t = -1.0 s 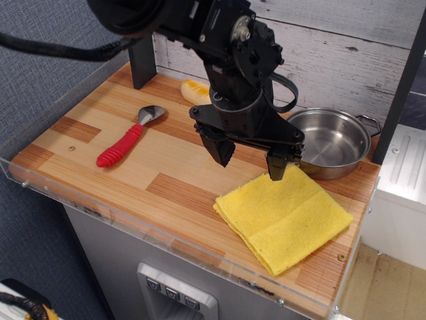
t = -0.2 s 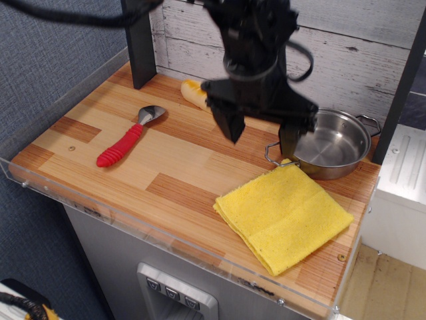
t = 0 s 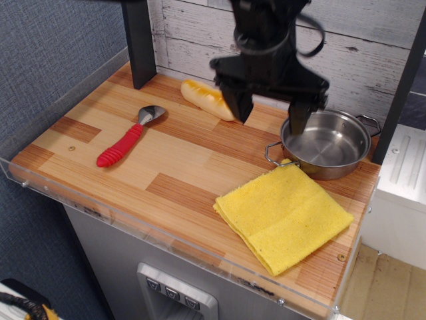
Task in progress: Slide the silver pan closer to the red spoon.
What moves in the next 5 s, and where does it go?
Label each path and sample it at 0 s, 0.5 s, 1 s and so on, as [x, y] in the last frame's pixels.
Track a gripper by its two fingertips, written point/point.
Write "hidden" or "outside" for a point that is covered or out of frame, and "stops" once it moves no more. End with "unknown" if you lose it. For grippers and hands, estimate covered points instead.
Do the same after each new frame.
silver pan: [325, 143] [325, 143] [325, 143] [325, 143] [324, 144] [316, 149] [312, 162] [326, 126] [340, 91] [218, 100] [174, 88]
yellow cloth: [283, 217] [283, 217] [283, 217] [283, 217] [283, 218] [278, 224] [276, 235] [274, 234] stops
black robot gripper: [242, 123]/[296, 135] [257, 112]/[308, 122] [266, 123]/[314, 135] [265, 141]/[313, 152] [254, 159]/[302, 167] [260, 164]/[283, 167] [263, 169]/[274, 170] [270, 133]/[282, 134] [278, 97]/[290, 98] [162, 116]/[177, 116] [125, 107]/[138, 105]

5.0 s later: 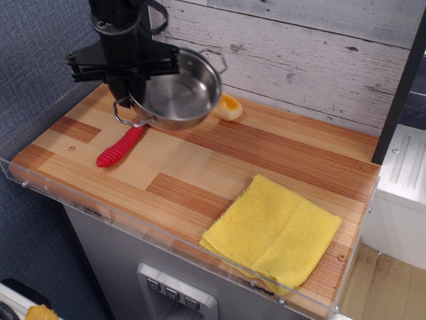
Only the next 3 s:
silver pan: [174, 88] [198, 108] [222, 128] [224, 136] stops
black robot gripper: [125, 107]/[138, 105] [154, 126]/[166, 124] [183, 145]/[193, 144] [174, 150]/[202, 148] [168, 134]/[216, 132] [188, 80]/[241, 80] [193, 85]/[247, 86]

